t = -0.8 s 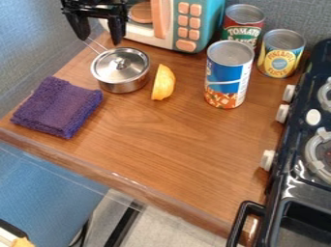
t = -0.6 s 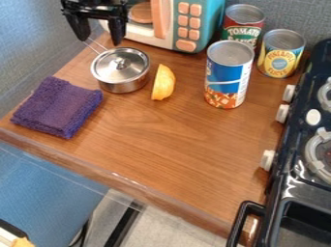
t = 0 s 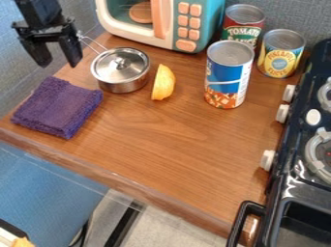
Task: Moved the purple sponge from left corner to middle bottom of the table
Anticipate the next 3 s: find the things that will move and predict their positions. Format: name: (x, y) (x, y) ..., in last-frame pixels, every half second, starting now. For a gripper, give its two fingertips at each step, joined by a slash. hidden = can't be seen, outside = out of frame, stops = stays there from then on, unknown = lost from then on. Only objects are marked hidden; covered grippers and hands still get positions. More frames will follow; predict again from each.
purple cloth sponge: (57, 107) (58, 107) (59, 108) (85, 124) (131, 144) (164, 153) (185, 160)
black robot gripper: (44, 67)/(73, 67) (30, 92)/(59, 97) (36, 103)/(66, 110) (62, 121)/(94, 131) (107, 142)/(141, 153) (141, 144)/(178, 155) (162, 138)/(203, 147)

